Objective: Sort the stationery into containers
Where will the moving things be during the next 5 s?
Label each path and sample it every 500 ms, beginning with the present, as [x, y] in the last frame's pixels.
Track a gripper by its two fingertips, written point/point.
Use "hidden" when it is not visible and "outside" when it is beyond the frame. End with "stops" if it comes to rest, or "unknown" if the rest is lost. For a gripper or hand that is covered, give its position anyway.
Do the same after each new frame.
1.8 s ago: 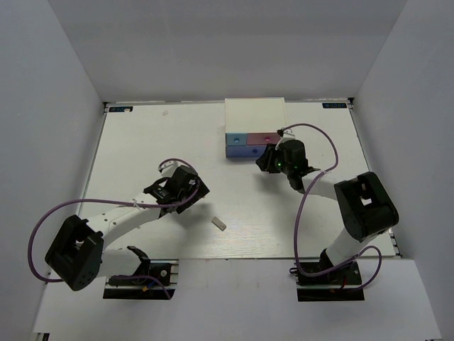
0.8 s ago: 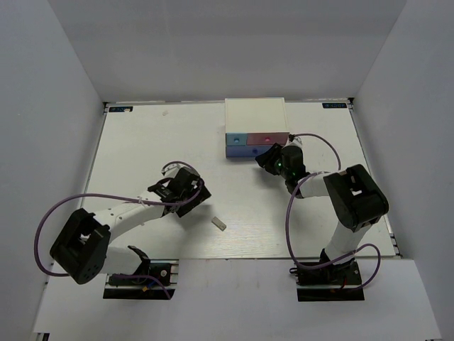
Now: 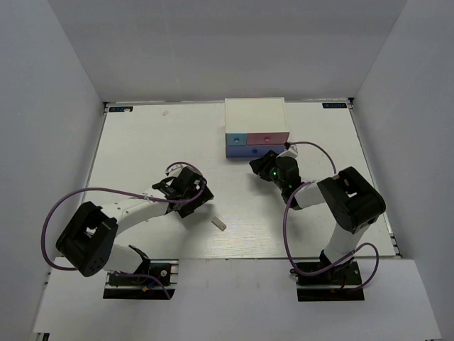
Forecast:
wide blue drawer: [256, 151] [256, 151] [256, 151] [256, 151] [256, 154] [257, 160] stops
robot's left gripper: [193, 209]/[211, 198] [194, 209]/[212, 197] [195, 210]/[212, 198] [195, 209]/[213, 198] [196, 209]/[213, 197] [196, 209]/[214, 197] [198, 203]/[215, 191] [193, 200]/[210, 188] [198, 195]/[205, 191] [194, 197]/[206, 189] [198, 191]/[202, 189]
robot's right gripper: [251, 162]/[258, 165] [254, 159]/[257, 162] [250, 154]/[255, 158] [253, 151]/[257, 154] [254, 153]/[257, 154] [257, 168]/[259, 169] [251, 170]/[261, 174] [248, 180]/[248, 180] [233, 187]/[239, 168] [245, 181]/[251, 167] [246, 181]/[254, 165]

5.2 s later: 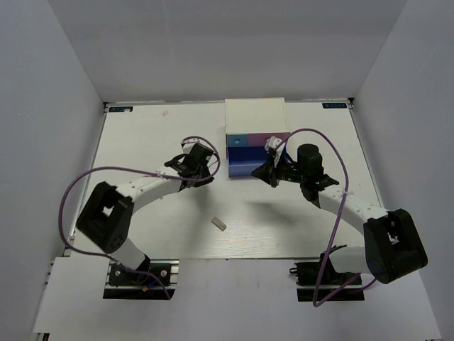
grey rectangular eraser: [219, 224] [219, 224] [219, 224] [219, 224] [219, 224] hidden [225, 203] [247, 162] [254, 161] hidden hidden
robot's left gripper: [205, 180]/[209, 178] [235, 152]/[239, 153] [235, 150]/[243, 150] [204, 166]/[217, 164] [171, 189]/[189, 179] [165, 194]/[182, 183] [167, 197]/[184, 186] [172, 196]/[188, 185] stops
robot's right gripper: [251, 173]/[251, 173] [257, 170]/[258, 168] [256, 178]/[258, 174] [238, 225]/[233, 212] [223, 233]/[223, 215] [215, 226]/[216, 219] [221, 205]/[222, 202] [244, 158]/[246, 155] [249, 150]/[252, 144] [243, 169]/[243, 169] [250, 166]/[250, 166]

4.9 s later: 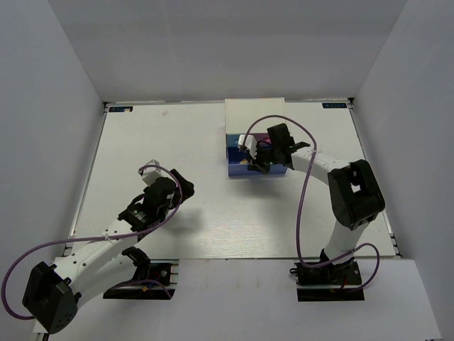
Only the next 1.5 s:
wide blue drawer: [257, 161] [257, 156] [256, 151] [256, 151]
robot's right gripper: [248, 168]/[248, 168] [253, 159]/[253, 159] [253, 151]/[253, 151] [252, 156]/[252, 156]

